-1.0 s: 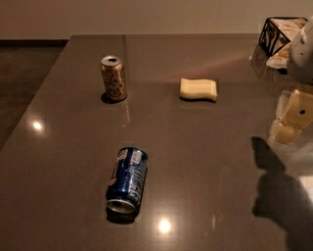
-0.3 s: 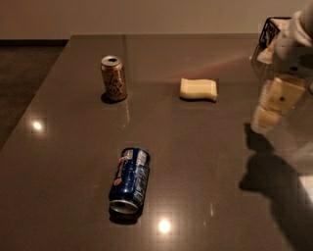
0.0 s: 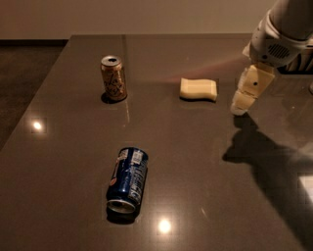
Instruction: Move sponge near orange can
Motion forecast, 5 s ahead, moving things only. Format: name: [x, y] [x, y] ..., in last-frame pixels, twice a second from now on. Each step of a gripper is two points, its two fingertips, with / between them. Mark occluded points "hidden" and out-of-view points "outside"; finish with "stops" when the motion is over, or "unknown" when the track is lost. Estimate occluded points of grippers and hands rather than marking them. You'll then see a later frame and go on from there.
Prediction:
yellow sponge: [198, 90] [198, 90] [198, 90] [198, 90] [197, 90] [195, 90] [183, 88] [167, 86] [150, 88] [144, 92] [142, 93]
robot gripper: [236, 114]/[235, 101] [216, 103]/[217, 90] [206, 100]/[208, 87] [200, 102]/[203, 88] [198, 101]/[201, 88] [197, 99]/[199, 88] [186, 96]/[188, 86] [169, 94]/[171, 84] [153, 95]/[155, 85] [146, 99]/[148, 88] [145, 101]/[147, 89]

